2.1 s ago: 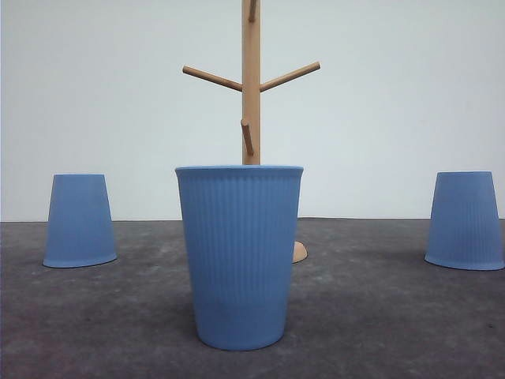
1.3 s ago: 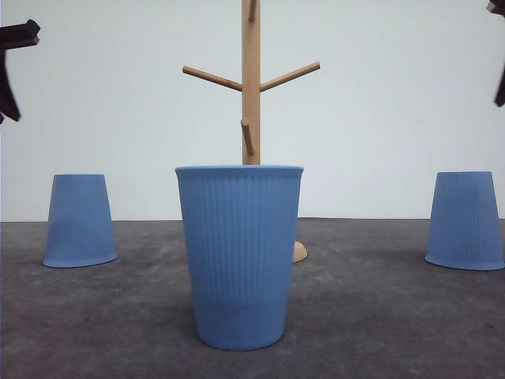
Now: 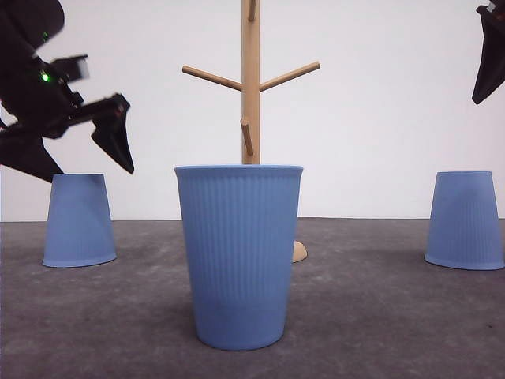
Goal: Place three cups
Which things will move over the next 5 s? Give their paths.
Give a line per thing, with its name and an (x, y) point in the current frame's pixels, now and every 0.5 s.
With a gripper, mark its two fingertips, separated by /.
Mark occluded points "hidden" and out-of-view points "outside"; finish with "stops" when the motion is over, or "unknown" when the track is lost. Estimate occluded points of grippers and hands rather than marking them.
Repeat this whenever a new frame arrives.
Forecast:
blue ribbed cup: (80, 222) (80, 222) (80, 222) (89, 133) (129, 44) (164, 39) (188, 71) (191, 90) (193, 96) stops
left gripper: (65, 186)/(132, 172) (58, 199)/(127, 189) (58, 194)/(110, 193) (59, 111)/(110, 107) (95, 33)/(134, 9) (130, 33)/(163, 7) (152, 60)/(184, 18) (144, 61)/(174, 11) (80, 35)/(125, 0) (24, 22)/(90, 5) (21, 55)/(92, 39)
right gripper: (476, 103)/(503, 114) (476, 103)/(503, 114) (476, 103)/(503, 114) (473, 100)/(503, 112) (473, 100)/(503, 112) (473, 100)/(503, 112) (473, 100)/(503, 112) (472, 99)/(503, 111) (456, 122)/(503, 133) (430, 160)/(498, 170) (420, 181)/(485, 188)

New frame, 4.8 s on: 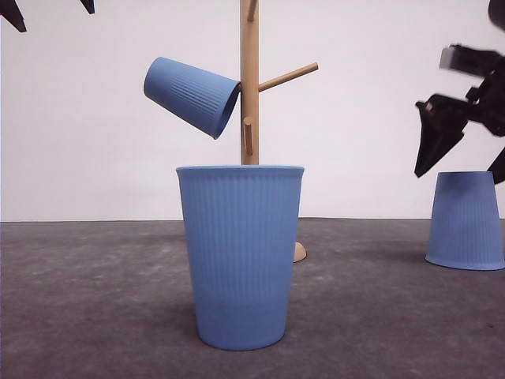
blue ribbed cup: (465, 222) (458, 223) (418, 116) (381, 37) (350, 26) (321, 61) (309, 81) (305, 94) stops
blue ribbed cup: (239, 253) (239, 253) (239, 253) (239, 253) (239, 253) (239, 253) (239, 253) (239, 253) (236, 252) (228, 237) (252, 180)
left gripper: (24, 31)/(92, 13) (14, 103)/(90, 91) (5, 116)/(68, 101) (0, 153)/(64, 133) (7, 189)/(84, 163) (24, 182)/(107, 149) (37, 180)/(117, 139) (78, 170)/(150, 102) (139, 181)/(207, 123) (152, 228)/(194, 202) (180, 167)/(199, 156)
right gripper: (417, 176)/(487, 185) (425, 191)/(481, 194) (397, 84)/(449, 90) (383, 26)/(432, 35) outside (316, 17)/(355, 50) (310, 18)/(347, 62) (343, 0)/(376, 35) outside outside outside

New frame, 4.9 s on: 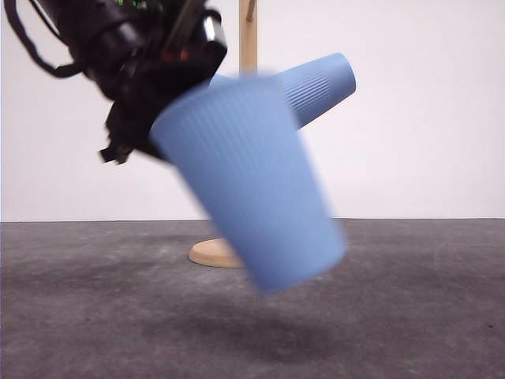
blue ribbed cup: (252, 180) hidden hidden hidden hidden hidden hidden (292, 88) (283, 109) (271, 121) (260, 142)
left gripper: (180, 167)/(199, 156) outside outside outside outside outside outside (50, 56)/(83, 48) stops
right gripper: outside outside outside outside outside outside outside (289, 66)/(355, 74) (274, 93)/(338, 97) (258, 109)/(320, 114) (247, 132)/(306, 136)

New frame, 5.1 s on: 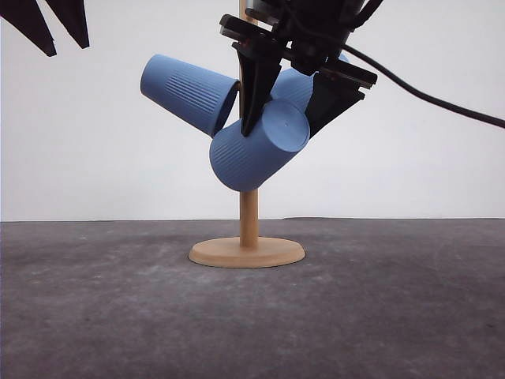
blue ribbed cup: (259, 145) (256, 140) (247, 151) (244, 153) stops
left gripper: (52, 55)/(85, 47) (52, 55)/(85, 47) (52, 55)/(85, 47) (47, 57)/(81, 49) (37, 59)/(71, 51) outside outside outside outside outside outside
right gripper: (245, 135)/(305, 139) (241, 129)/(300, 136) (230, 123)/(289, 141) (229, 94)/(296, 120) (257, 37)/(332, 73) outside outside outside outside outside outside

